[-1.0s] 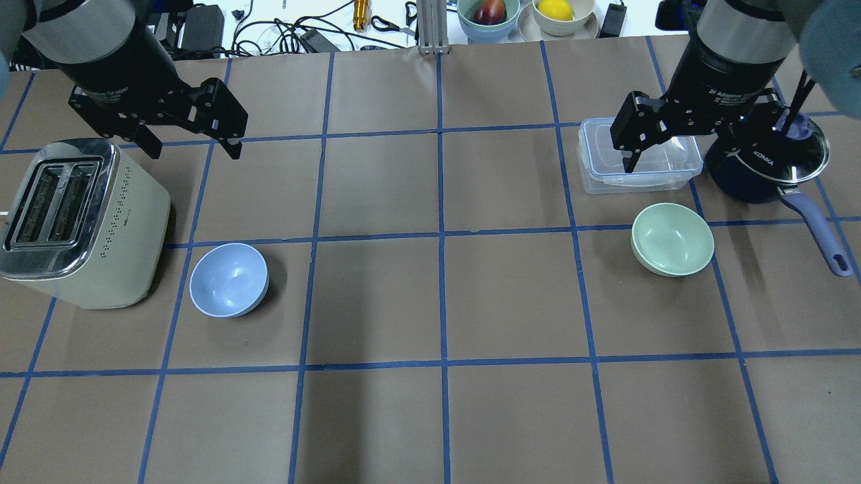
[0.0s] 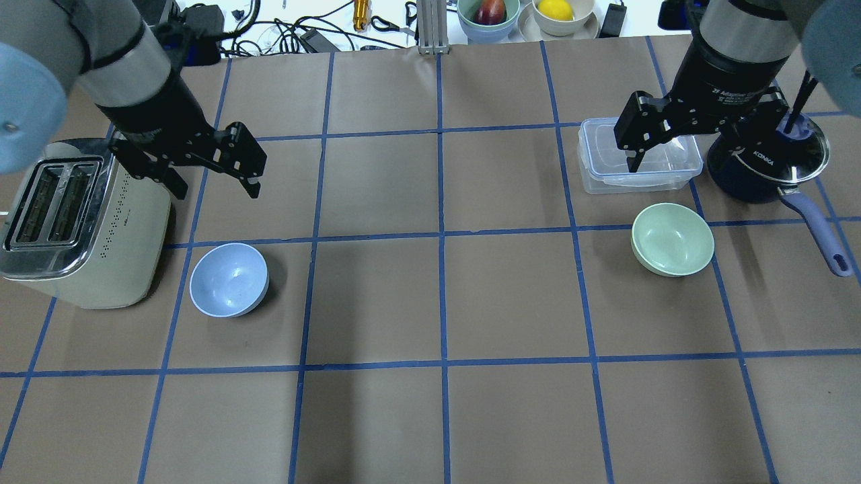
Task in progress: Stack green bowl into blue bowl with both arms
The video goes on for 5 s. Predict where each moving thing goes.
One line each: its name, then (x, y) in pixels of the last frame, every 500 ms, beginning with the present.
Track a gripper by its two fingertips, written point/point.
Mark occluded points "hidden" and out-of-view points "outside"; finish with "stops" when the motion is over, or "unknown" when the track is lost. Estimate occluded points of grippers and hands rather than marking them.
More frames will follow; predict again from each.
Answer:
blue bowl: (229, 280) (229, 280) (229, 280) (232, 283) (253, 278) (332, 245) (415, 225) (443, 219) (451, 218) stops
green bowl: (671, 239) (671, 239) (671, 239) (671, 239) (671, 239) (670, 234) (670, 212) (660, 204) (638, 198) (552, 179) (464, 195)
robot's left gripper: (198, 205)/(262, 204) (247, 272)/(299, 271) (249, 294)/(295, 295) (265, 295)/(280, 295) (279, 265)/(282, 265) (372, 240)/(375, 240) (450, 215)/(452, 214) (471, 213)/(474, 213) (434, 180)/(477, 172) (306, 147)/(365, 146) (195, 148)/(264, 150)
robot's right gripper: (637, 167)/(713, 166) (714, 163)/(787, 161) (733, 199)/(795, 202) (697, 217)/(748, 224) (679, 233)/(719, 240) (691, 243)/(697, 245) (696, 221)/(700, 221) (684, 213)/(687, 214) (669, 210)/(672, 210) (584, 192)/(587, 192) (494, 206)/(497, 206)

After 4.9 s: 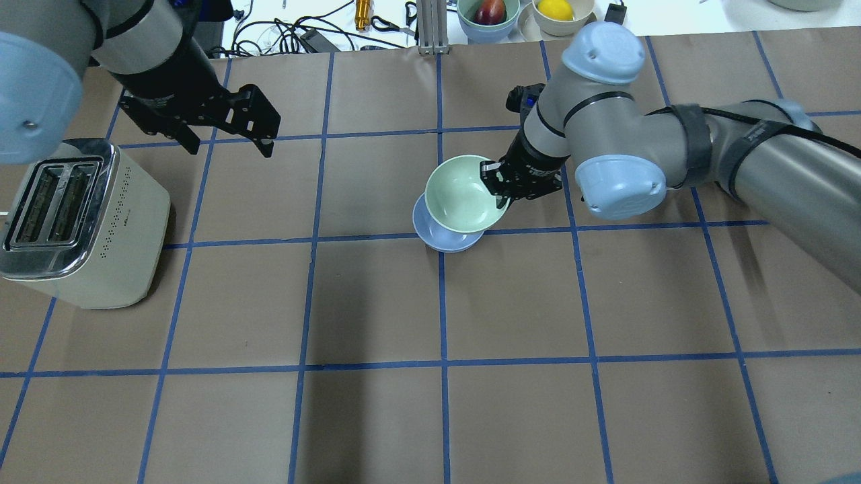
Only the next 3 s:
green bowl: (467, 194) (446, 204) (449, 212) stops
robot's left gripper: (201, 148)/(269, 150) (191, 140)/(258, 142) (175, 140)/(244, 137) (164, 135)/(234, 131) stops
robot's right gripper: (501, 203)/(504, 204) (476, 212)/(479, 213) (467, 202)/(491, 206) (514, 151)/(567, 160) (588, 142)/(655, 151) (602, 147)/(675, 156) (602, 147)/(676, 157)

